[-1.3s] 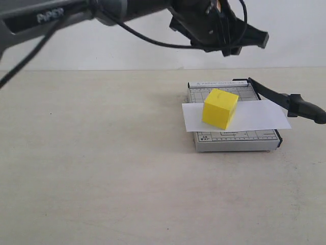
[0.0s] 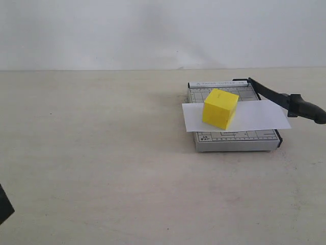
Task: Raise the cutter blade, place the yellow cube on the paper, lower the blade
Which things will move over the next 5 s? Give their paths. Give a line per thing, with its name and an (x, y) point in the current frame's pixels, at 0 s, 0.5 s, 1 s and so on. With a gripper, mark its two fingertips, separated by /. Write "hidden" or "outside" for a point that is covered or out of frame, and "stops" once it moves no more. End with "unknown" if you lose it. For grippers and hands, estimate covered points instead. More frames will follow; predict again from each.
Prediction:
black paper cutter blade arm: (291, 103) (291, 103) (291, 103) (291, 103) (291, 103) (291, 103) (291, 103) (291, 103) (291, 107) (289, 118) (285, 133)
right gripper: outside outside outside outside outside outside (296, 109)/(301, 109) (297, 117)/(304, 116) (300, 130)/(307, 128) (300, 148)/(311, 147) (296, 173)/(311, 174)

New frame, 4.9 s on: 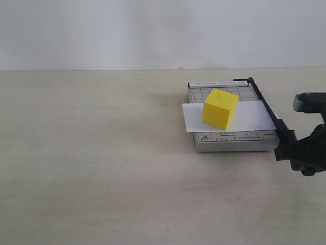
right gripper: (295, 169)/(311, 170) (294, 183)/(310, 185) (291, 189)/(309, 189) outside outside outside outside outside outside outside outside

